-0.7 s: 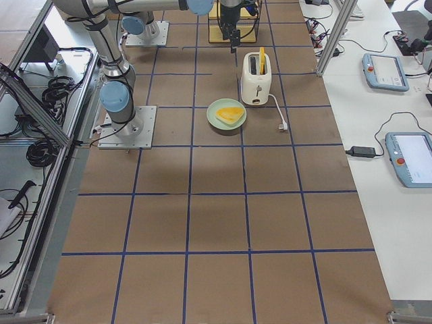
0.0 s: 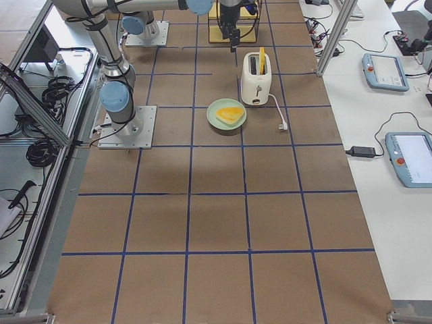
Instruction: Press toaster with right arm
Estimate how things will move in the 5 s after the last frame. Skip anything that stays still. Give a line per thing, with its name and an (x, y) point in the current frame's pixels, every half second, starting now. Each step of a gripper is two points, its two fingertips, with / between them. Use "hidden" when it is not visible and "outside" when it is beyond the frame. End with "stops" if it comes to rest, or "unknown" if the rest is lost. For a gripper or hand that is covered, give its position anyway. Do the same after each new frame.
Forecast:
black robot gripper: (232, 52)/(234, 52) (239, 57)/(241, 57) (246, 62)/(248, 62) (252, 68)/(254, 68) (256, 80)/(258, 80) (259, 87)/(261, 87) (258, 89)/(260, 89) (258, 92)/(260, 92) (258, 95)/(260, 95) (259, 97)/(261, 97) (260, 100)/(262, 100)

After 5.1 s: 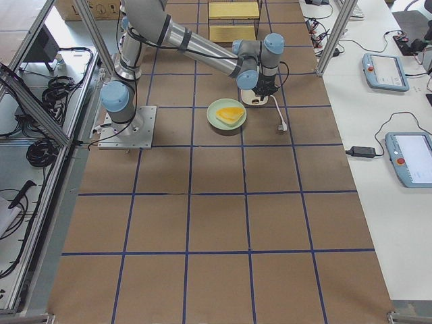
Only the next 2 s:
black robot gripper: (261, 100)/(263, 100) (262, 91)/(267, 91) (258, 78)/(264, 77) (251, 63)/(257, 61) (242, 59)/(247, 57)

